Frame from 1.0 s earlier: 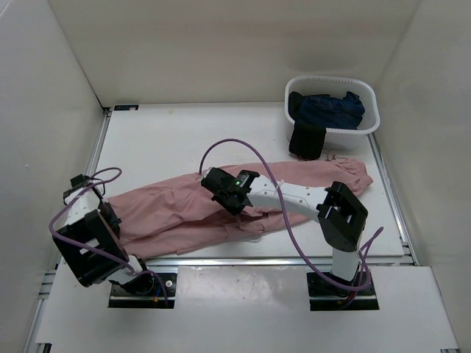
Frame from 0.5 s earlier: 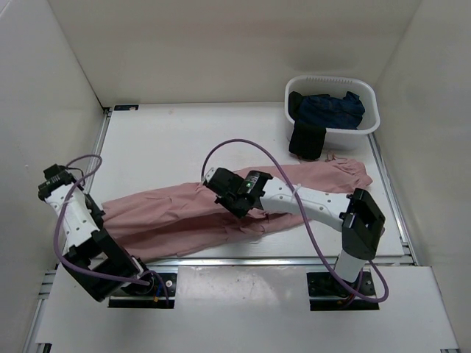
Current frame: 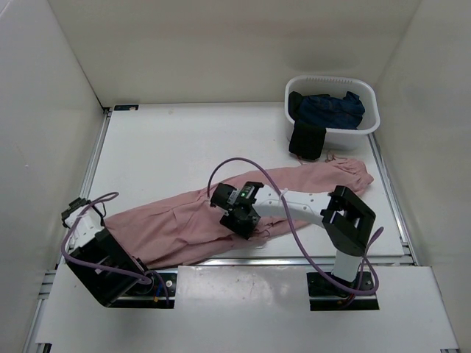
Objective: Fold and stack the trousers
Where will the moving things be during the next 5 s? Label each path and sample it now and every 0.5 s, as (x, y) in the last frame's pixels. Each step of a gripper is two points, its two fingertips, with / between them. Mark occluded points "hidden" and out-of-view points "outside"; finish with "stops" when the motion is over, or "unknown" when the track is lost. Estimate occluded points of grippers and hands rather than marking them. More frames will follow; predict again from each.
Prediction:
pink trousers: (226, 211) (226, 211) (227, 208) (231, 199) (233, 191) (233, 191) (233, 195) (223, 198) (215, 199) stops
robot's left gripper: (109, 274)/(118, 268) (85, 228)/(103, 216) (117, 259)/(136, 253) (112, 213)/(127, 209) (112, 207)/(128, 204) (111, 208)/(128, 204) (123, 206)/(139, 205) (128, 207)/(144, 206) (129, 207)/(146, 207) (130, 209)/(147, 208) (129, 214)/(147, 213)
robot's right gripper: (247, 235)/(254, 222) (247, 209)/(261, 198) (293, 199)/(293, 199) (291, 176)/(300, 183) (347, 176)/(359, 197) (351, 184)/(354, 190) (370, 187)/(371, 188) (267, 175)/(268, 175) (216, 201)/(238, 194) (259, 181)/(259, 181) (264, 206)/(267, 206)

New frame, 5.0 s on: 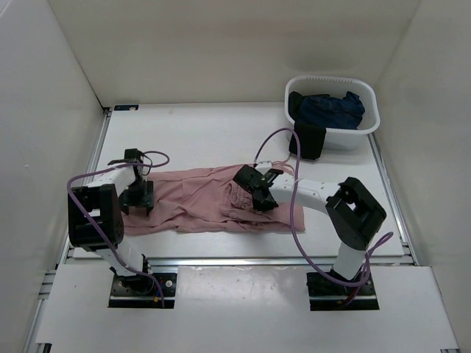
pink trousers: (215, 200) (215, 200) (212, 199) (259, 196) (251, 203) (244, 202) (234, 203) (231, 203) (228, 205) (224, 206) (222, 205)
robot's left gripper: (129, 214)/(147, 213) (129, 215)/(147, 214) (130, 215)/(148, 214) (129, 184)/(153, 182) (132, 197)/(156, 194) (167, 217)/(187, 214) (178, 222)/(191, 220) (151, 209)/(168, 208) (198, 192)/(214, 199) (177, 219)/(193, 231) (158, 183)/(182, 192)
robot's right gripper: (266, 207)/(266, 207) (290, 192)/(314, 201) (283, 211)/(285, 212) (324, 173)/(325, 174) (247, 198)/(249, 198) (238, 191)/(240, 191) (214, 197)/(228, 189) (207, 216)/(221, 203) (274, 209)/(274, 209) (273, 214)/(273, 214) (290, 183)/(315, 190)

